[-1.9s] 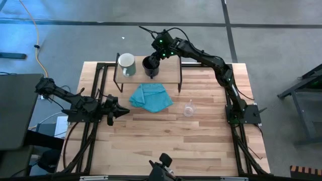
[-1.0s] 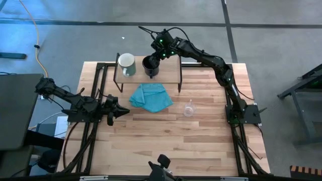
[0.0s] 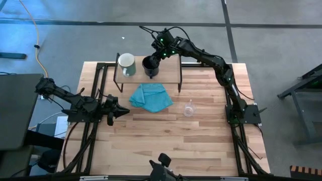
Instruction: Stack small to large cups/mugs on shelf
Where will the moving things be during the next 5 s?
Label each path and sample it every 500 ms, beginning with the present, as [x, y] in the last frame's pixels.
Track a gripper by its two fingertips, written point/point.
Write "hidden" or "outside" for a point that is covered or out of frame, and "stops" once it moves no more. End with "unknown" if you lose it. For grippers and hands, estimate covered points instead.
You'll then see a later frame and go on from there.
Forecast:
robot's right gripper: [149, 59]/[152, 56] [149, 60]/[151, 57] [150, 61]/[152, 57] [150, 61]/[152, 58] [150, 62]/[152, 59] [152, 60]/[153, 57] [151, 62]/[153, 59] [151, 61]/[152, 57] [151, 58]/[152, 55] [157, 58]/[158, 54] [167, 65]/[168, 61]

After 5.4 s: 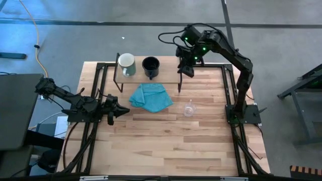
robot's right gripper: [178, 73]/[178, 69] [184, 68]/[184, 63] [205, 60]/[205, 54] [221, 58]/[221, 51] [212, 66]/[212, 60] [203, 82]/[204, 78] [197, 99]/[197, 95] [192, 111]/[192, 107] [189, 109]/[189, 104] [189, 105]/[189, 100] [187, 106]/[186, 101]

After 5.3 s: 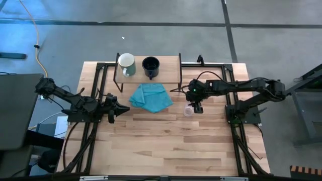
clear plastic cup: [189, 109] [190, 110] [190, 112] [189, 114] [189, 114] [189, 114] [189, 114] [188, 114] [188, 112] [185, 111] [181, 111]
robot's right gripper: [188, 105]/[187, 101] [192, 107]/[192, 103] [193, 111]/[193, 107] [188, 110]/[188, 105] [186, 110]/[185, 105] [186, 111]/[184, 106] [185, 112]/[184, 108] [186, 109]/[187, 105] [186, 108]/[187, 106] [184, 105]/[187, 104] [180, 106]/[183, 105]

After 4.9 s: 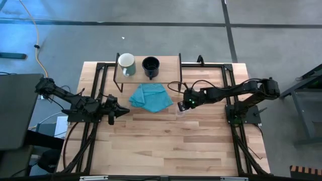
robot's right gripper: [181, 106]/[183, 106] [177, 107]/[182, 105] [175, 107]/[178, 104] [181, 108]/[181, 104] [186, 110]/[185, 104] [185, 112]/[184, 106] [182, 114]/[180, 108] [178, 110]/[175, 102] [175, 115]/[171, 108] [173, 113]/[168, 108] [174, 113]/[170, 109]

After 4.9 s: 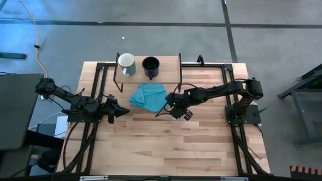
clear plastic cup: [178, 113] [178, 113] [177, 113] [177, 113] [176, 110] [175, 108] [172, 104] [168, 96] [168, 88] [171, 77] [172, 73]
robot's right gripper: [174, 113]/[170, 109] [173, 113]/[170, 109] [173, 111]/[170, 108] [172, 109]/[172, 108] [173, 106]/[173, 106] [175, 101]/[175, 101] [173, 98]/[173, 98] [171, 89]/[171, 89] [173, 80]/[173, 80] [177, 69]/[177, 69] [178, 66]/[178, 66]

